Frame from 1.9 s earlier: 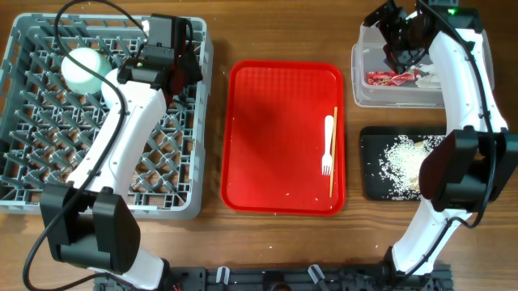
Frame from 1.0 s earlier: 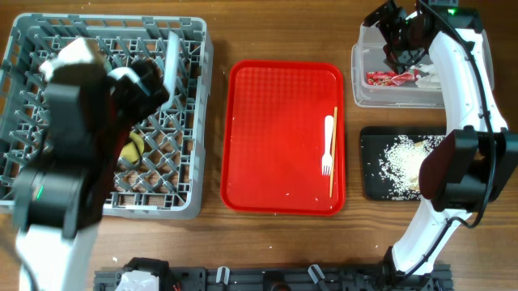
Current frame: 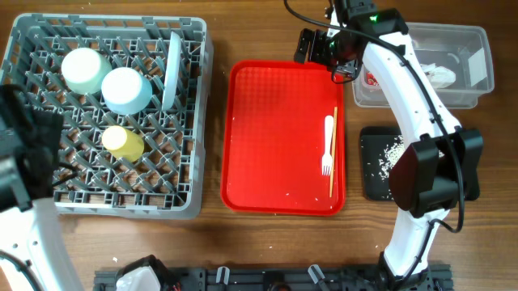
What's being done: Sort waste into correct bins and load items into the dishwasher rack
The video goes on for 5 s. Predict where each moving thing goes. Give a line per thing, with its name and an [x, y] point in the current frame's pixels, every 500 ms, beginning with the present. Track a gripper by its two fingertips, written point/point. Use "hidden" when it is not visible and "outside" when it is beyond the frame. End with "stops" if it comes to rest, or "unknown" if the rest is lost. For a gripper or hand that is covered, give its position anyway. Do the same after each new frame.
white plastic fork: [328, 145] [328, 145] [328, 145] [324, 145] [314, 140] [299, 131] [220, 98] [186, 139] [191, 138] stops
robot's left gripper: [31, 175]/[42, 123] [30, 184]/[35, 133] [35, 184]/[43, 135] stops
robot's right gripper: [296, 57]/[332, 67] [311, 94]/[340, 100] [310, 134]/[336, 138] [314, 141]/[329, 143] [312, 148]/[314, 148] [297, 132]/[299, 133] [216, 100]/[218, 100] [169, 131]/[184, 134] [235, 97]/[266, 102] [329, 124]/[346, 127] [323, 138]/[339, 138]

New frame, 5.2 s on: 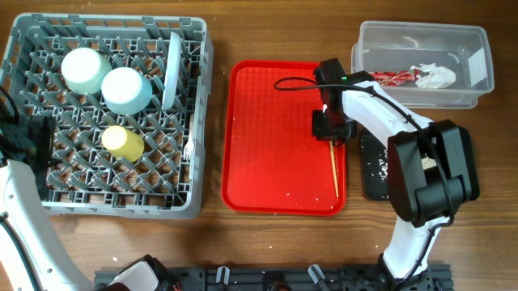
wooden chopstick: [332, 152] [279, 150] [227, 149] [184, 147] stops
robot's right gripper: [323, 139]/[333, 139] [286, 103]/[287, 103] [183, 120]/[184, 120] [178, 110]/[194, 115] [305, 57]/[346, 67] [318, 92]/[361, 99] [325, 107]/[369, 114] [350, 92]/[399, 96] [347, 135]/[389, 131] [348, 147]/[388, 140] [335, 162]/[375, 146]

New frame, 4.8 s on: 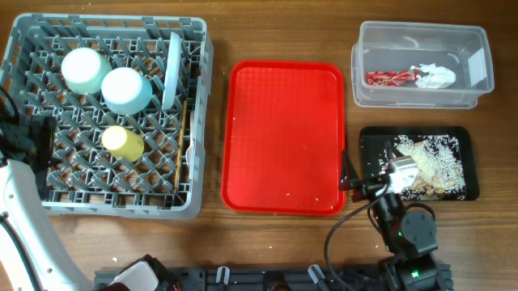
robot's left gripper: [36, 184]/[44, 135] [36, 184]/[44, 135] [37, 184]/[44, 135] [37, 184]/[44, 135] [37, 184]/[44, 135] [72, 177]/[88, 134] [119, 157]/[153, 139] [128, 152]/[168, 147] [131, 156]/[172, 152] stops
robot's right gripper: [343, 152]/[384, 143] [353, 155]/[396, 143] [371, 148]/[416, 145] stops

